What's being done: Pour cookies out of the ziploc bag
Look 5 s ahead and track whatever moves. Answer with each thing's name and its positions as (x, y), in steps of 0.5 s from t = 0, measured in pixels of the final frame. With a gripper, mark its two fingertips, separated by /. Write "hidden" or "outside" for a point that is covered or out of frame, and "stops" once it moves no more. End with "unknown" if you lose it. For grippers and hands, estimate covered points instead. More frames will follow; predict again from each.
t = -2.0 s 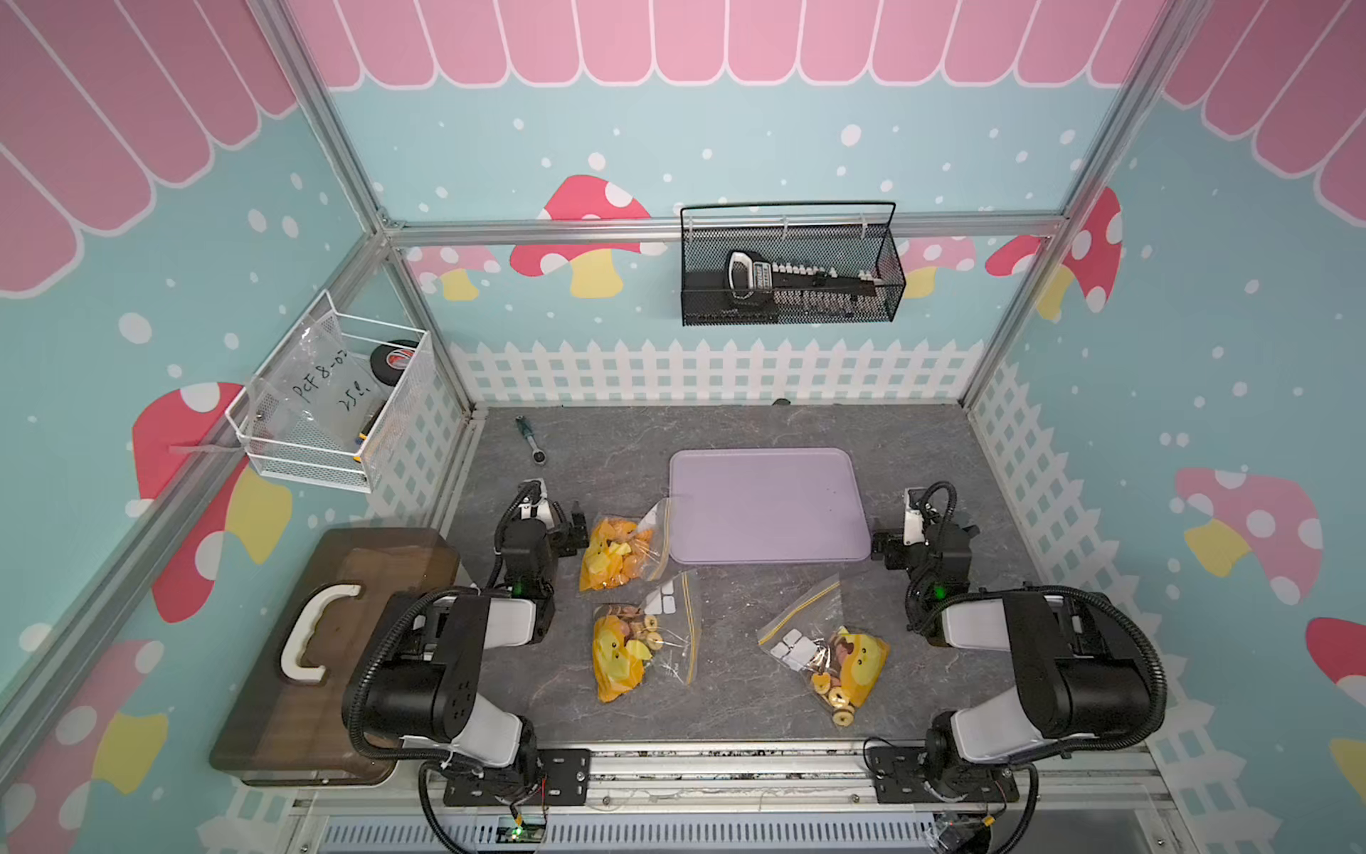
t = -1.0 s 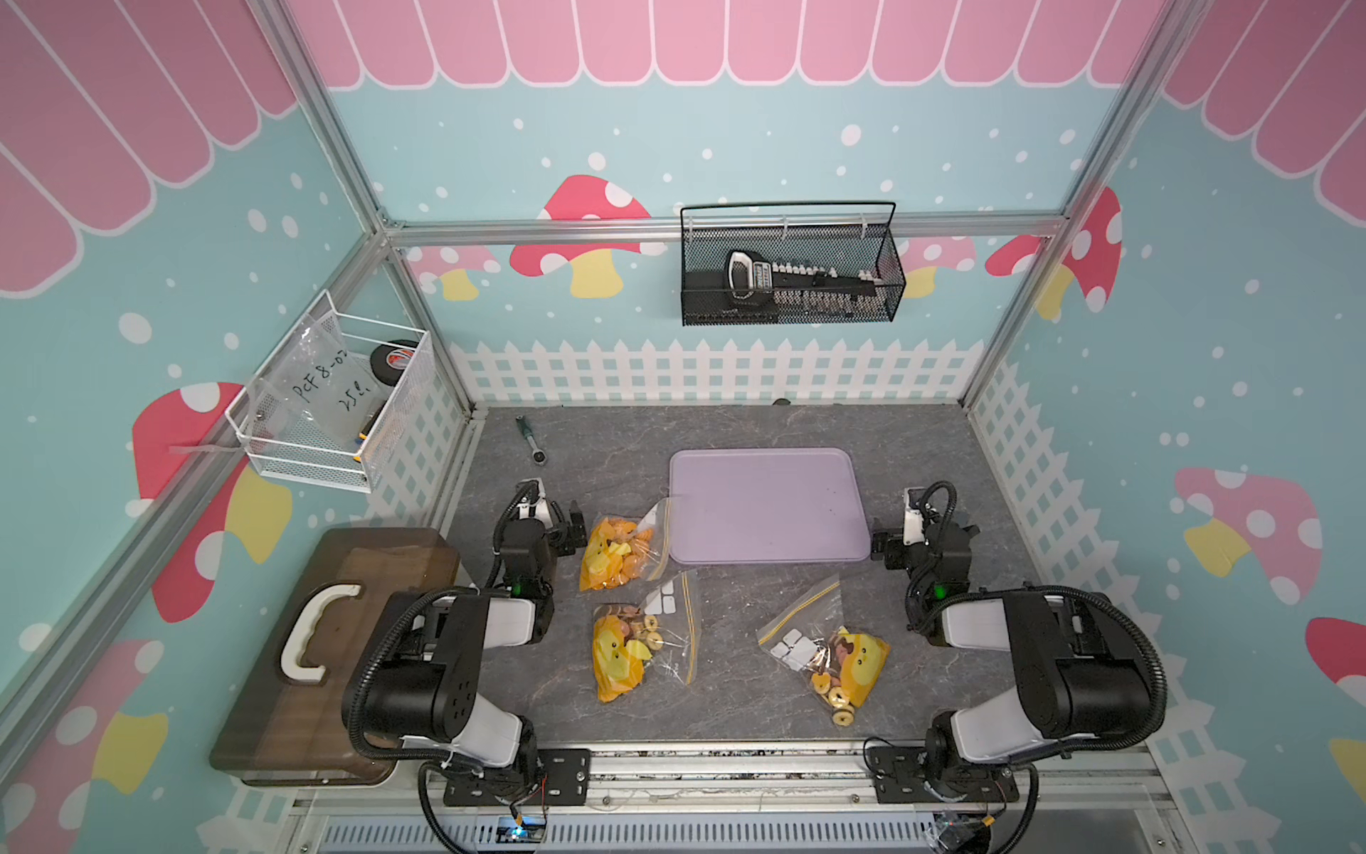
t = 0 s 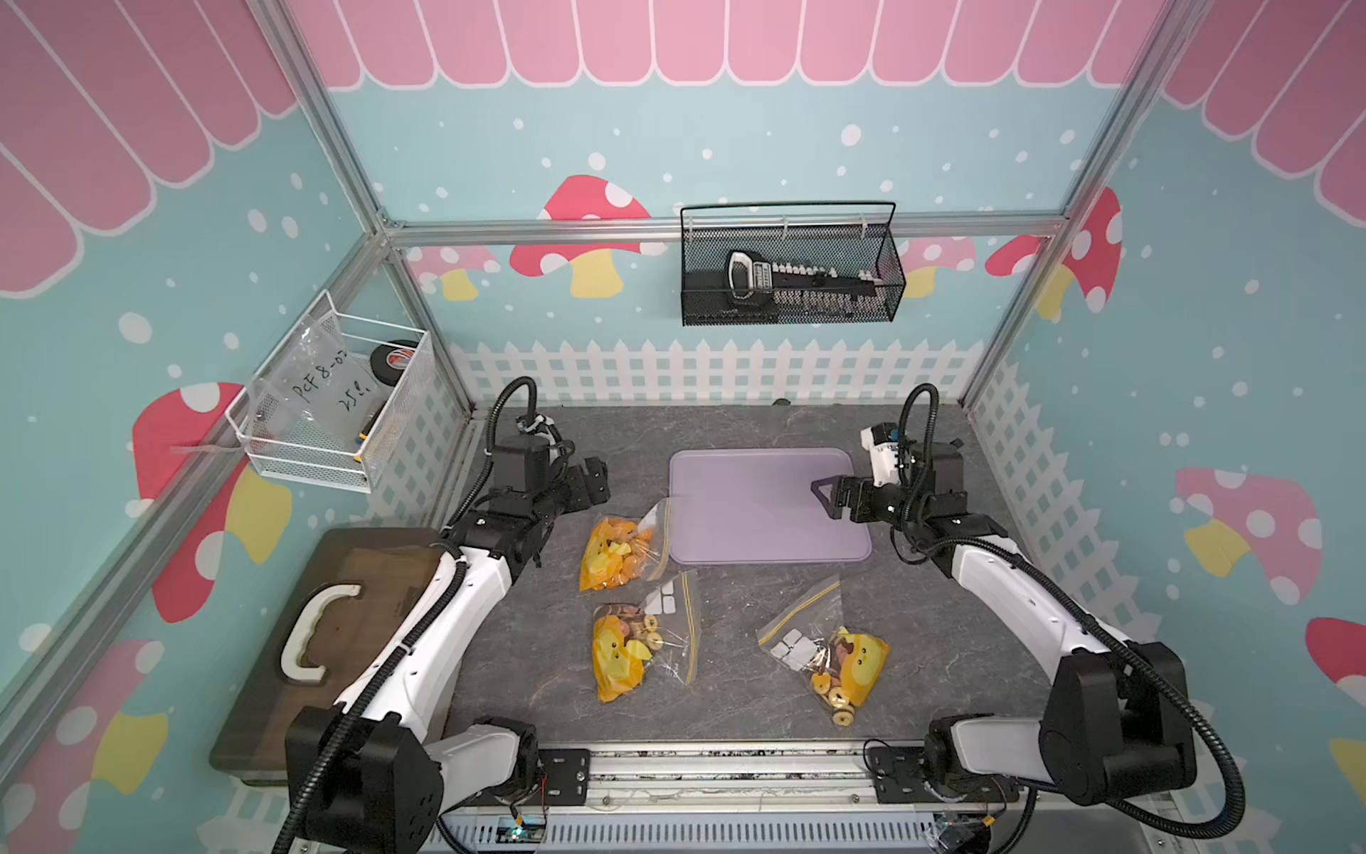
robot's left gripper: (552, 480)/(604, 468) (589, 512)/(634, 535) (608, 544)/(645, 558) (619, 523)/(655, 534) (630, 524)/(656, 531) (647, 533)/(648, 533) (637, 519)/(637, 519) (631, 510)/(631, 510) (620, 518)/(620, 518) (623, 507)/(623, 507) (625, 505)/(625, 505)
robot's right gripper: (813, 485)/(855, 483) (781, 495)/(814, 492) (772, 508)/(806, 504) (767, 515)/(801, 511) (762, 519)/(796, 515) (763, 519)/(797, 515) (733, 521)/(757, 517) (677, 515)/(698, 513) (655, 517)/(672, 506) (657, 536)/(669, 518) (649, 540)/(662, 513)

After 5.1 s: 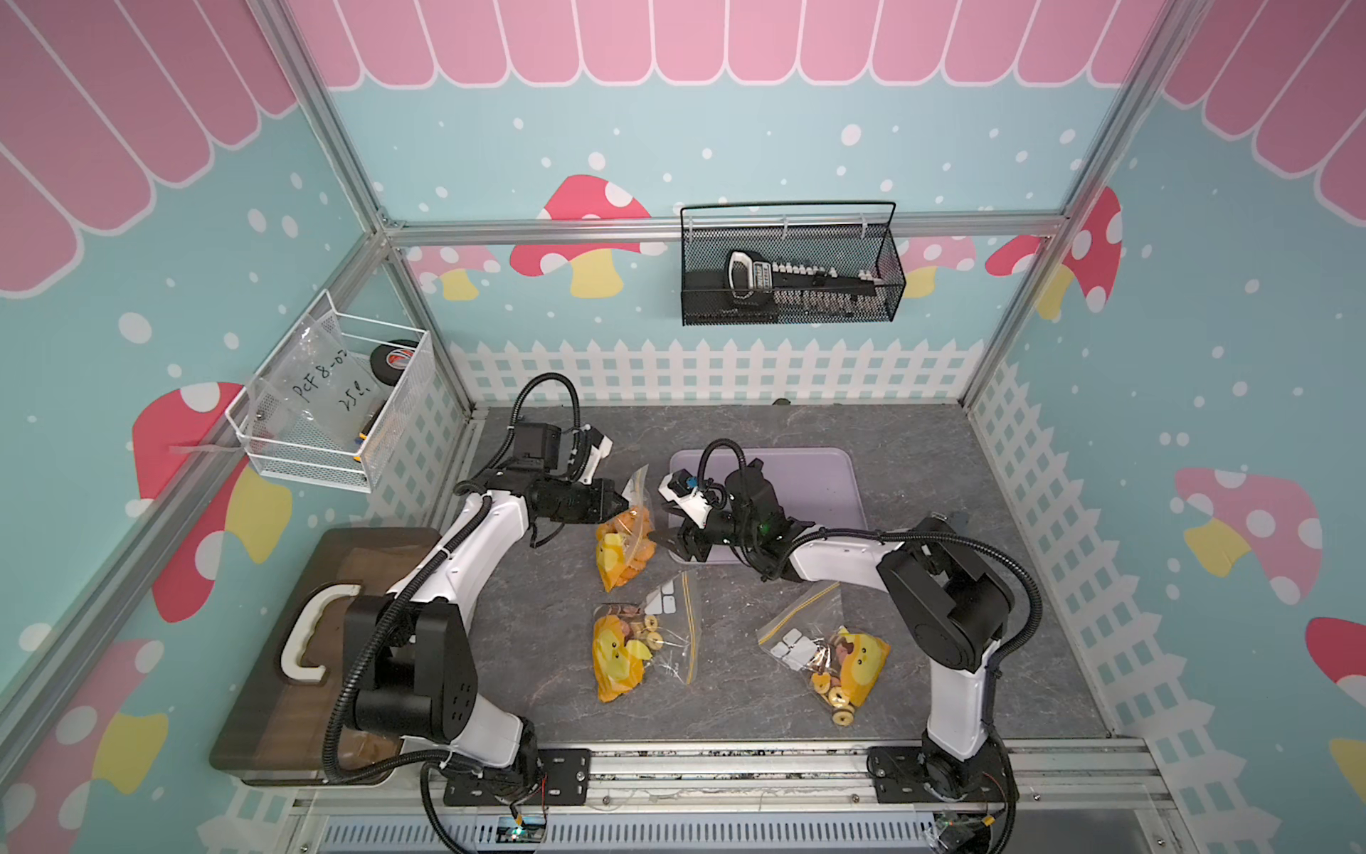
robot's right gripper: (649, 535)/(662, 509) (647, 543)/(658, 513) (642, 547)/(651, 519) (645, 531)/(646, 527) (647, 528)/(648, 525) (657, 517)/(659, 515) (678, 502)/(680, 500) (652, 517)/(664, 493) (643, 536)/(651, 510) (630, 557)/(637, 532) (628, 552)/(633, 538)

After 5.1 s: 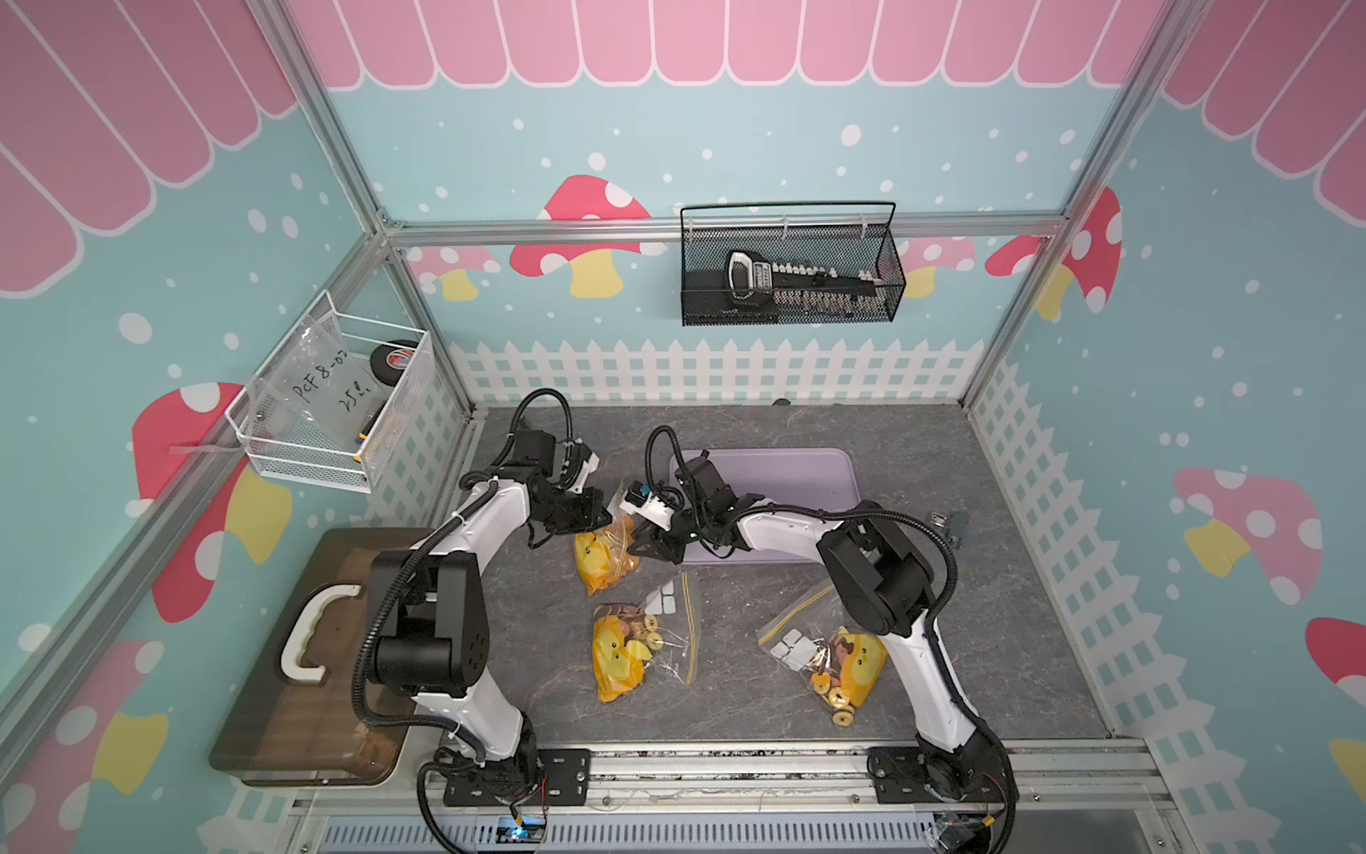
ziploc bag of cookies with yellow print: (606, 544) (605, 545) (603, 547) (602, 547) (604, 548) (626, 546) (645, 546) (643, 548) stops
robot's left gripper: (610, 520)/(610, 520) (610, 520)/(610, 520) (609, 522)/(609, 522) (609, 522)/(609, 522) (607, 525)/(607, 525) (628, 520)/(628, 520) (646, 519)/(646, 519) (647, 519)/(647, 519) (647, 519)/(647, 519) (641, 532)/(641, 532) (633, 535)/(633, 535)
robot's right gripper: (628, 551)/(632, 539) (629, 545)/(630, 543) (638, 532)/(640, 530) (645, 521)/(647, 520) (657, 521)/(672, 512) (664, 549)/(686, 516) (663, 562)/(679, 516) (654, 564)/(665, 529) (655, 546)/(656, 542) (657, 549)/(658, 546) (665, 534)/(666, 532)

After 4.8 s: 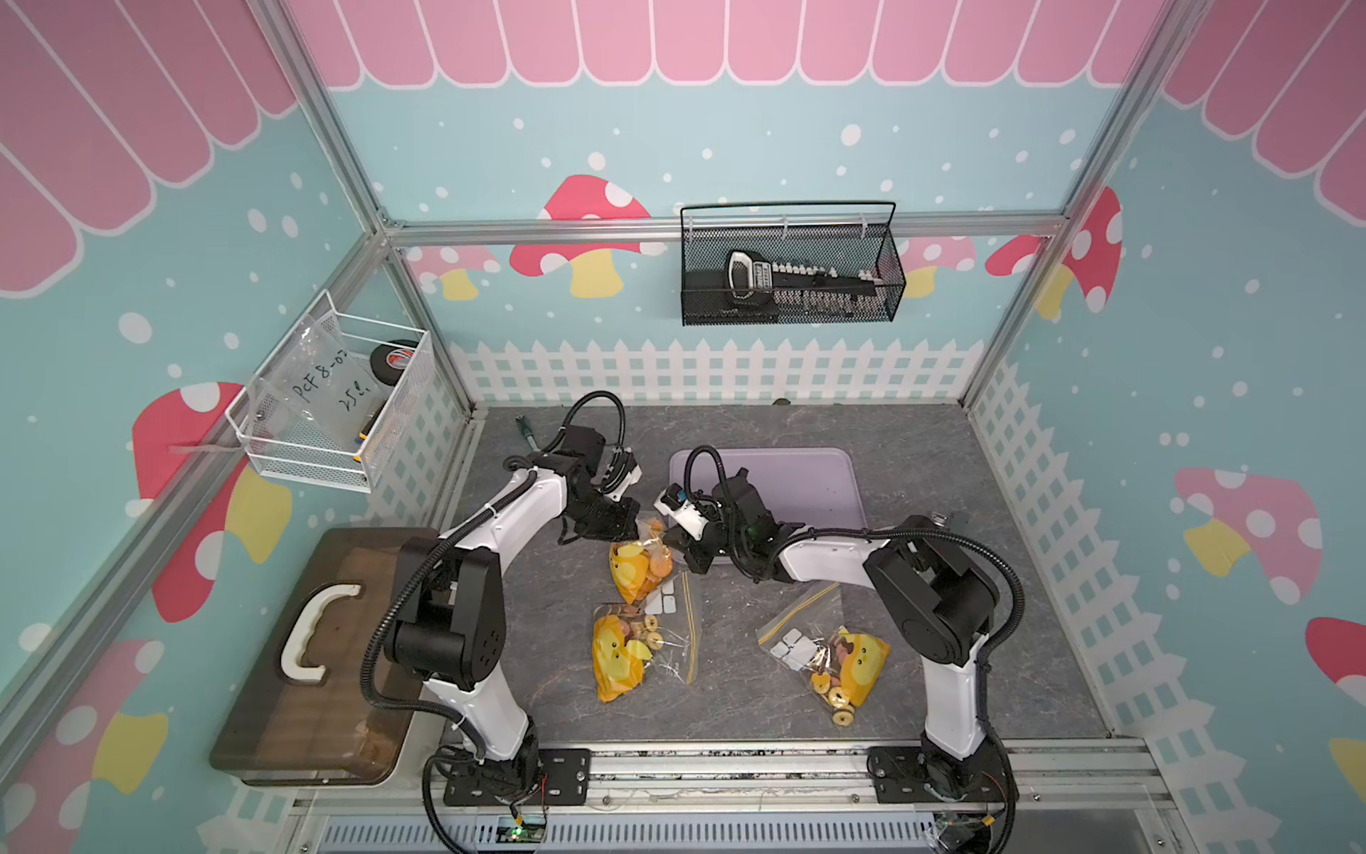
ziploc bag of cookies with yellow print: (642, 562) (642, 551) (636, 547) (637, 544) (638, 544) (645, 550) (642, 546) (637, 526) stops
robot's left gripper: (636, 536)/(636, 536) (618, 532)/(618, 532) (627, 519)/(627, 519) (634, 514)/(634, 514) (636, 513)/(636, 513) (644, 518)/(644, 518) (639, 517)/(639, 517) (634, 490)/(634, 490) (642, 499)/(642, 499) (645, 497)/(658, 499) (574, 464)/(621, 457)
robot's right gripper: (662, 539)/(664, 536) (672, 524)/(673, 522) (675, 520)/(701, 501) (667, 500)/(698, 484) (654, 517)/(683, 504) (657, 523)/(681, 512) (676, 519)/(686, 515) (679, 509)/(687, 507) (684, 516)/(710, 509) (689, 482)/(732, 474) (660, 470)/(701, 464)

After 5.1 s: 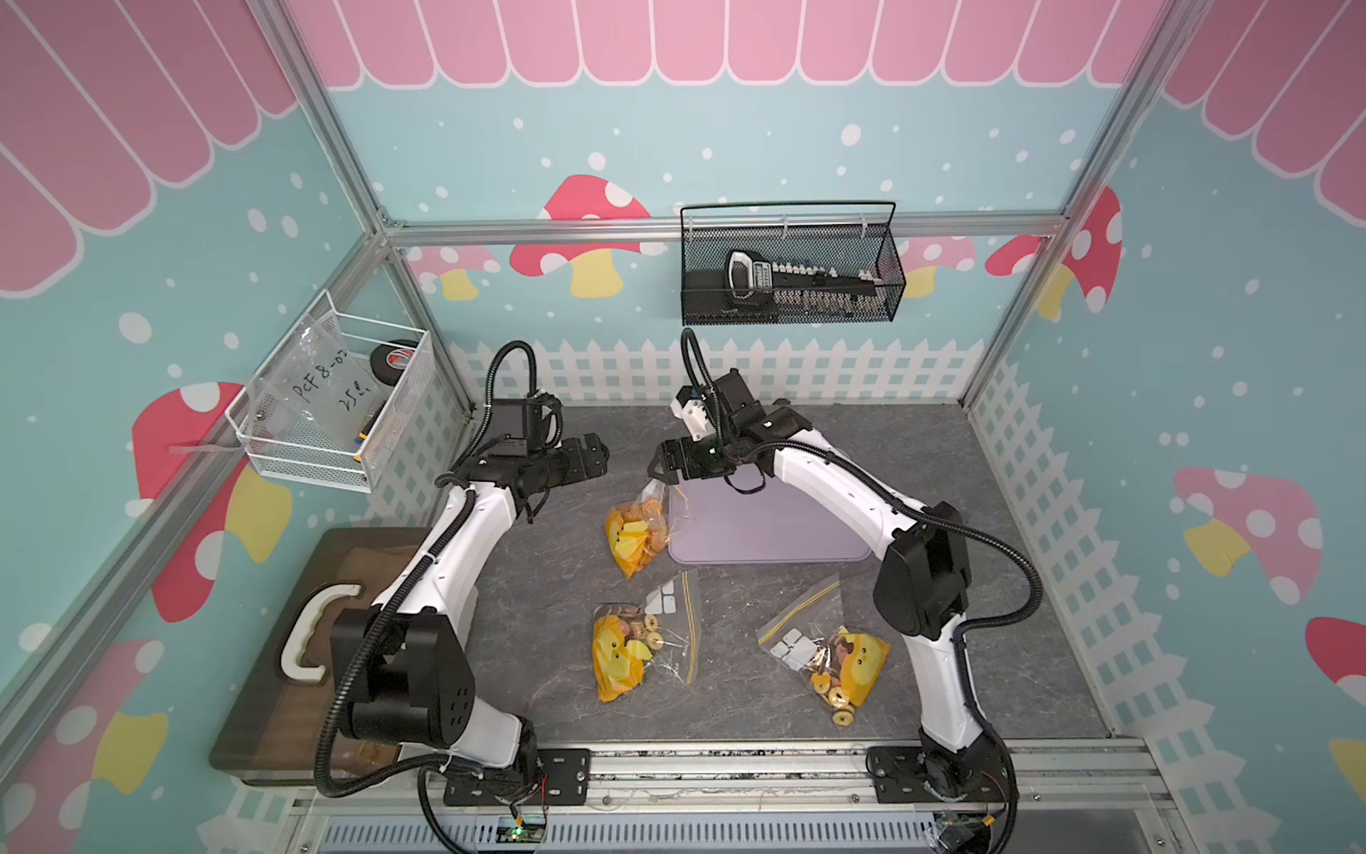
robot's left gripper: (560, 466)/(607, 454) (569, 524)/(606, 499) (565, 525)/(600, 498) (569, 526)/(605, 497) (571, 522)/(605, 494) (572, 521)/(604, 494) (574, 516)/(602, 483) (590, 520)/(612, 490) (588, 544)/(609, 516) (596, 536)/(608, 519) (602, 529)/(608, 521)
robot's right gripper: (651, 471)/(691, 466) (648, 487)/(683, 485) (642, 480)/(676, 479) (648, 467)/(694, 466) (632, 488)/(670, 491) (634, 482)/(637, 482) (628, 485)/(631, 485) (627, 494)/(629, 494) stops

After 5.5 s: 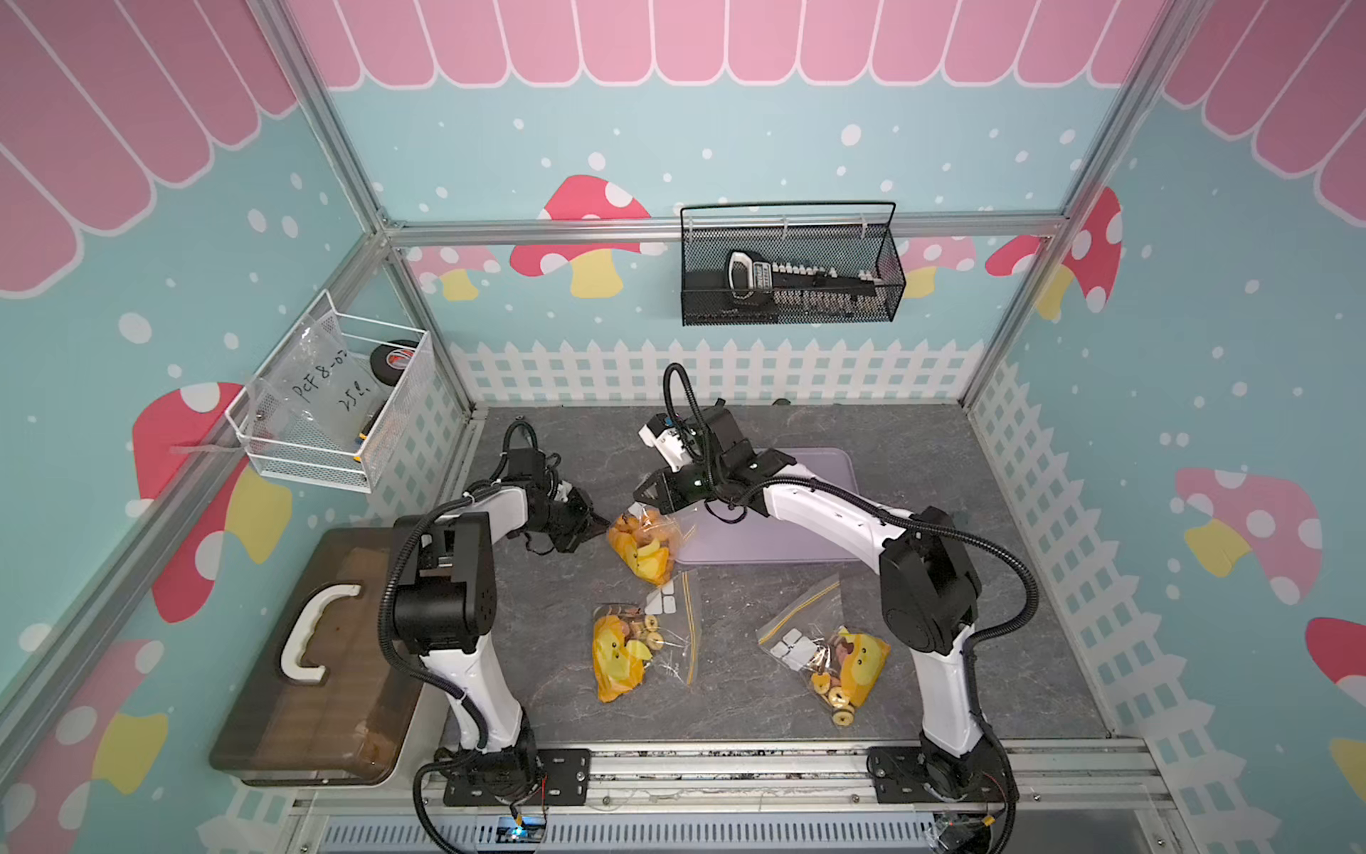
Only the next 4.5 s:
ziploc bag of cookies with yellow print: (649, 540) (647, 507) (647, 492) (655, 502) (655, 502) (655, 502) (653, 494) (656, 479) (678, 481) (687, 485)
robot's left gripper: (610, 526)/(610, 526) (603, 460)/(603, 460) (637, 457)/(637, 457) (641, 463)/(641, 463) (641, 462)/(641, 462) (641, 463)/(641, 463) (640, 455)/(640, 455) (651, 421)/(651, 421) (674, 408)/(674, 408) (620, 458)/(645, 440)
robot's right gripper: (634, 496)/(637, 495) (652, 473)/(654, 472) (678, 488)/(685, 487) (699, 493)/(710, 493) (693, 483)/(705, 483) (693, 482)/(703, 484) (698, 488)/(700, 488) (705, 485)/(707, 485) (727, 483)/(729, 483) (734, 475)/(757, 478)

